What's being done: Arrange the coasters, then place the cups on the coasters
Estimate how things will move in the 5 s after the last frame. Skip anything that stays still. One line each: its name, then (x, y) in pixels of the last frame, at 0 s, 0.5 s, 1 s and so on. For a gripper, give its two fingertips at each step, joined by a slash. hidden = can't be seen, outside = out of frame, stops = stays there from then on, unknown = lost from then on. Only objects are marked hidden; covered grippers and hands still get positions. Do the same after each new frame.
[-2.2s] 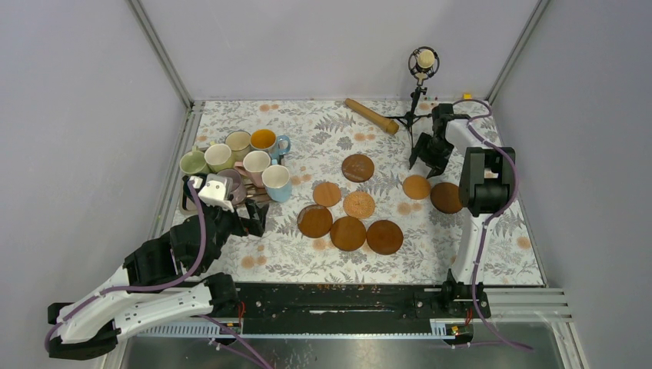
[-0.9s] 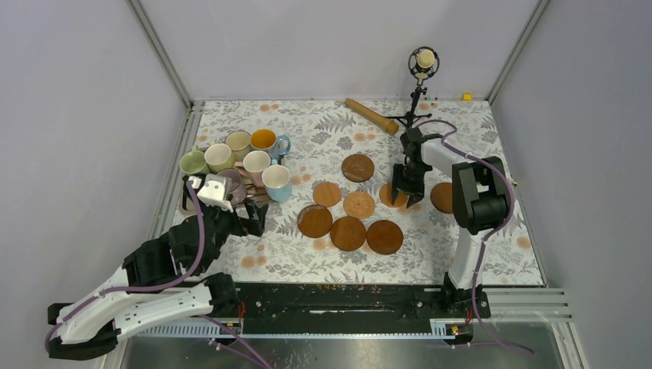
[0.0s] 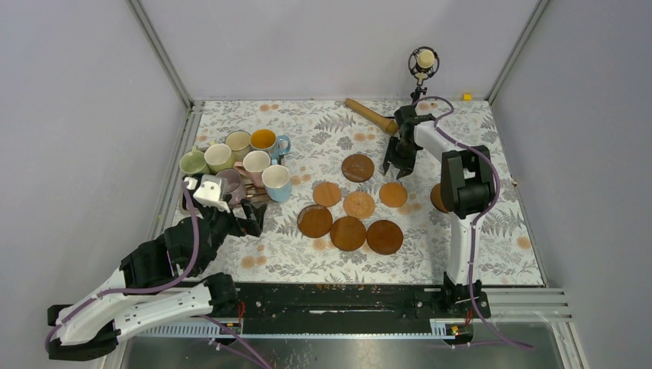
small light wooden coaster: (393, 195) (392, 201) (388, 210) stops
robot's right gripper: (386, 173)/(398, 177) (388, 184)/(399, 188) (387, 194)/(397, 198) (389, 200)/(399, 204) (399, 186)/(413, 192) (435, 171)/(458, 181) (443, 173)/(465, 180) (443, 185)/(464, 189) (441, 192)/(460, 197) (435, 169)/(446, 175) (441, 172)/(453, 178)

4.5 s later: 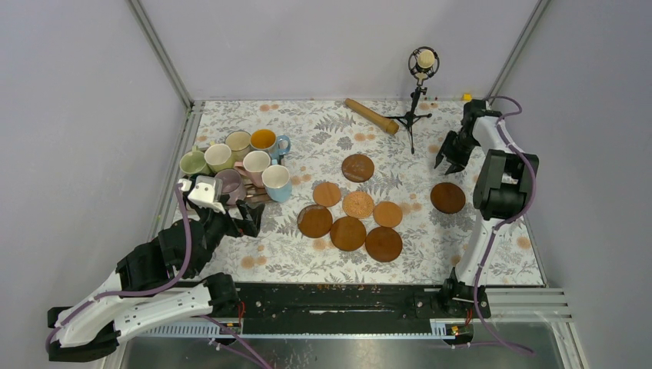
robot's right gripper: (436, 167)/(447, 173) (441, 172)/(453, 178) (444, 186)/(456, 192) (443, 202)/(453, 207) (452, 162)/(459, 168) (458, 173)/(467, 176) (455, 177)/(466, 177) (456, 188)/(468, 185) (427, 177)/(441, 184) (427, 167)/(431, 179) (437, 171)/(441, 184)

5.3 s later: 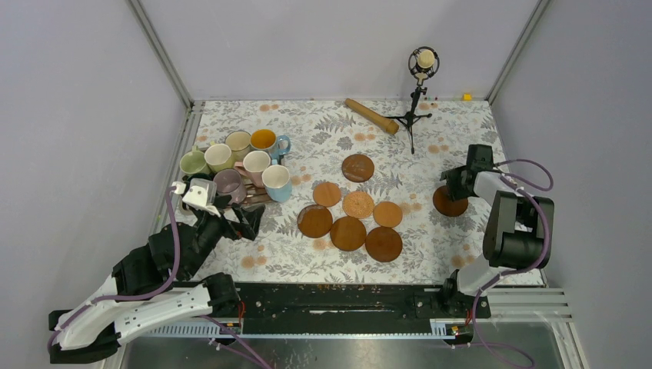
dark brown wooden coaster: (450, 201) (450, 201) (450, 201) (450, 201) (448, 202) (442, 205) (436, 211) (429, 220) (428, 224) (427, 226) (427, 229)
robot's right gripper: (443, 180)/(447, 193) (453, 185)/(455, 196) (463, 177)/(464, 188) (462, 179)/(464, 191) (462, 179)/(464, 190) (455, 184)/(459, 195) (441, 189)/(446, 197) (433, 199)/(440, 206) (433, 207)/(442, 212) (434, 206)/(443, 211) (428, 208)/(437, 212)

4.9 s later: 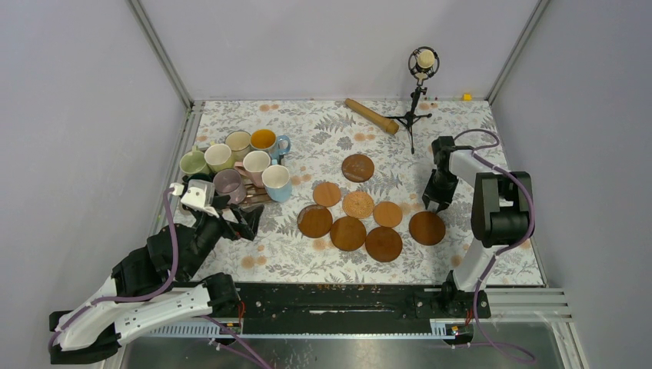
dark brown wooden coaster: (427, 228) (426, 235) (424, 245) (424, 253) (424, 256) stops
robot's left gripper: (231, 196)/(263, 205) (231, 196)/(263, 205) (231, 196)/(263, 205) (231, 196)/(263, 205) (231, 196)/(263, 205) (232, 197)/(263, 206) (230, 197)/(262, 206) (232, 197)/(264, 206) (271, 183)/(304, 193) (318, 146)/(342, 147) (331, 153)/(348, 152)
robot's right gripper: (429, 208)/(437, 211) (429, 218)/(438, 220) (428, 228)/(437, 230) (424, 234)/(433, 236) (421, 233)/(432, 237) (438, 234)/(454, 247) (431, 240)/(444, 255) (433, 222)/(447, 234) (417, 211)/(434, 218) (410, 211)/(433, 220) (403, 221)/(425, 228)

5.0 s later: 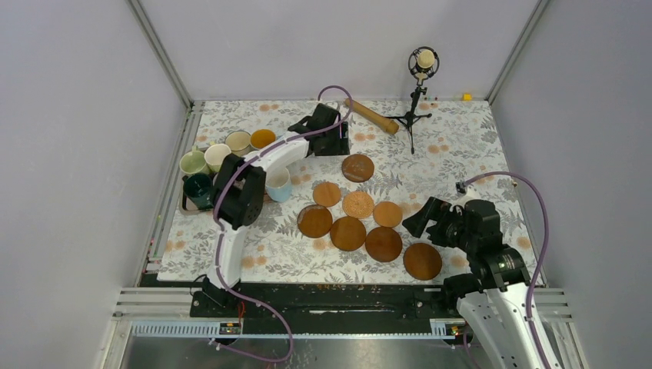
glossy dark brown coaster: (358, 168) (358, 168) (360, 169) (362, 170) (367, 172) (384, 179) (401, 185) (412, 190) (418, 192) (426, 196) (431, 201)
robot's left gripper: (332, 153)/(348, 152) (342, 161)/(354, 159) (355, 165)/(366, 163) (341, 158)/(353, 156) (348, 163)/(358, 161) (372, 175)/(382, 173) (386, 181)/(395, 179) (401, 195)/(410, 193) (396, 177)/(405, 175) (410, 189)/(418, 187) (414, 202)/(422, 201)
robot's right gripper: (404, 222)/(426, 228) (407, 224)/(428, 232) (406, 225)/(427, 235) (403, 225)/(425, 235) (403, 221)/(425, 231) (413, 210)/(434, 222) (429, 200)/(450, 215) (438, 185)/(454, 199) (437, 187)/(448, 198) (435, 184)/(445, 195) (439, 196)/(449, 204)

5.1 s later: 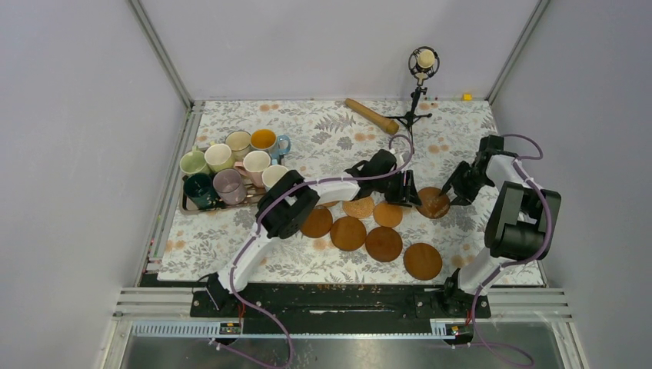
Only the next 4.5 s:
glossy dark brown coaster: (432, 203) (432, 203) (432, 203) (430, 206) (429, 209) (428, 211) (428, 213) (427, 219) (426, 224) (426, 226)
robot's right gripper: (441, 195)/(450, 203) (450, 177)/(458, 183) (447, 190)/(456, 193) (445, 195)/(454, 197) (436, 209)/(444, 211) (436, 181)/(444, 183) (433, 194)/(440, 196) (434, 201)/(442, 203) (435, 209)/(442, 211) (443, 193)/(451, 194)

